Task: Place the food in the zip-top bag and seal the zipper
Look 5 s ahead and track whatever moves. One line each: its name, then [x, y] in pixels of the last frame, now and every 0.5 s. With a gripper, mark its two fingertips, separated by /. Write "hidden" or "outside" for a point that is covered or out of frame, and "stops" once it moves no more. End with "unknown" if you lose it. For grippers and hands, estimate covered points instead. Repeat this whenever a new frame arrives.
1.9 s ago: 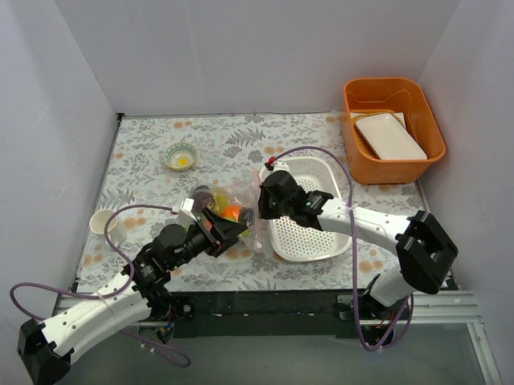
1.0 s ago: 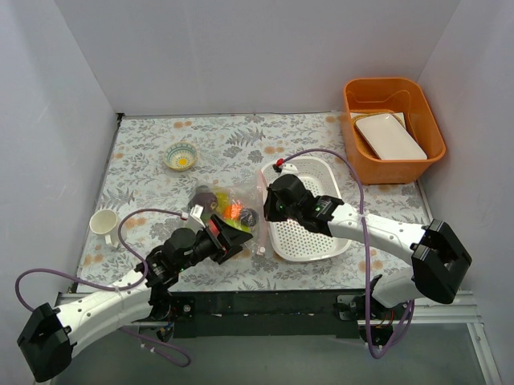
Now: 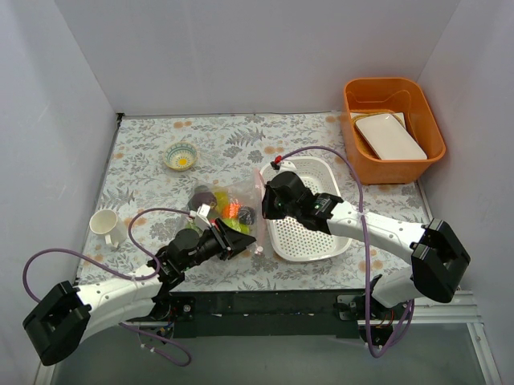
robot's right gripper: [259, 209]/[259, 209] [259, 209]/[259, 209] [274, 212]/[288, 211] [262, 245]/[271, 244] [256, 244]/[264, 243] [253, 246]/[258, 245] [255, 245]/[256, 245] stops

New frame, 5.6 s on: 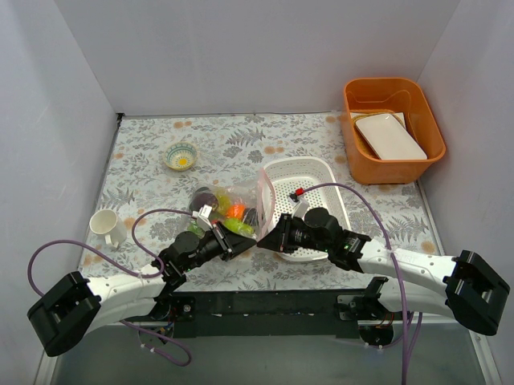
robot's left gripper: [255, 241]/[256, 240] [255, 242]/[255, 241] [254, 245]/[254, 244] [253, 246]/[254, 245] [252, 247]/[252, 247] [251, 248]/[251, 248] [250, 248]/[250, 247] [249, 248]/[249, 247] [248, 250]/[248, 250] stops
robot's right gripper: [258, 243]/[259, 243] [259, 242]/[260, 242] [259, 240]/[261, 240] [259, 236]/[261, 236] [261, 232]/[262, 233] [264, 226]/[265, 226] [268, 220]/[269, 220] [267, 214]/[268, 214] [271, 210]/[272, 210] [271, 203]/[272, 203] [272, 200]/[274, 200]

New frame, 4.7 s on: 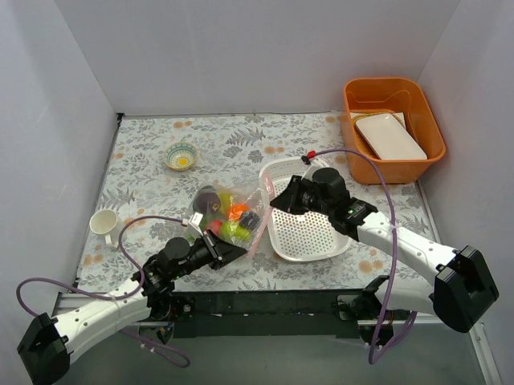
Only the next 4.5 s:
robot's left gripper: [246, 251]/[246, 250] [245, 252]/[245, 252] [244, 253]/[244, 253] [243, 254]/[244, 253] [243, 254]/[244, 254] [243, 254]/[243, 253] [242, 253]/[243, 252] [236, 251]/[251, 241] [227, 219]/[252, 213] [228, 177]/[258, 177]
robot's right gripper: [272, 201]/[273, 201] [272, 196]/[273, 197] [271, 191]/[272, 191] [273, 186]/[274, 186] [272, 181]/[273, 181] [273, 176]/[274, 176] [272, 175]/[275, 175] [286, 168]/[301, 167] [317, 188]/[334, 189] [340, 192]/[362, 196]

